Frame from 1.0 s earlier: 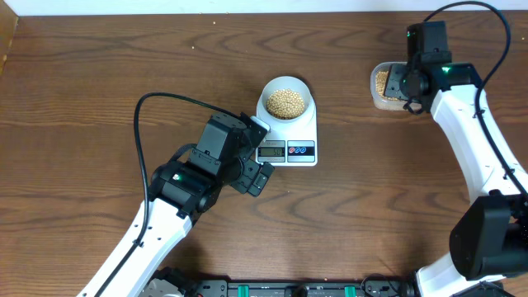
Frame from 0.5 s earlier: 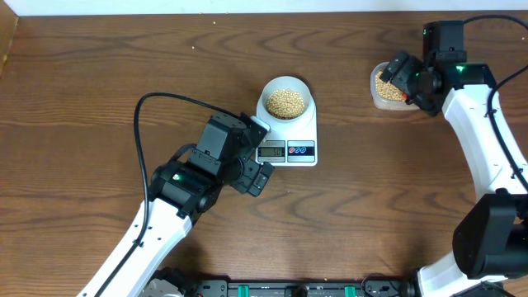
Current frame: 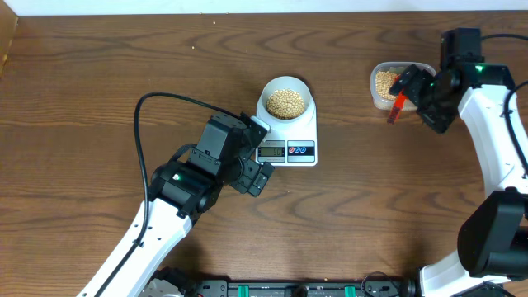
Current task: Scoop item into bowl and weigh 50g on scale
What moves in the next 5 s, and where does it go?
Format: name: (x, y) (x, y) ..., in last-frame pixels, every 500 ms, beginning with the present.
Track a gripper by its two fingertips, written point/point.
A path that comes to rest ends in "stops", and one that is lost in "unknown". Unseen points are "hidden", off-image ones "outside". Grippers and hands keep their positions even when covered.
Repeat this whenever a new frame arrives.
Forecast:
robot's right gripper: (394, 90)/(424, 118) (405, 76)/(446, 89) (425, 90)/(474, 102) (473, 96)/outside (463, 125)/(519, 140) (446, 143)/(494, 155) (438, 151)/(483, 162) (425, 156)/(468, 169) (421, 160)/(463, 172) stops

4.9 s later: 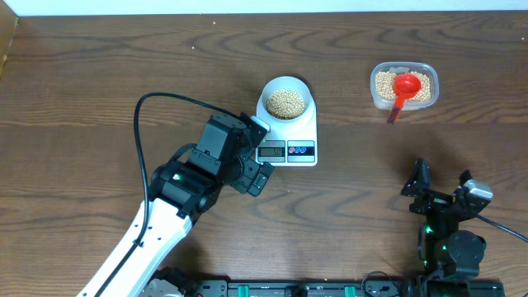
robot's left gripper: (233, 142)/(268, 166) (233, 142)/(268, 166) (225, 129)/(264, 153) (204, 147)/(247, 167) (203, 158)/(245, 176) (203, 164)/(244, 182) (177, 163)/(220, 174) (158, 164)/(202, 169) stops

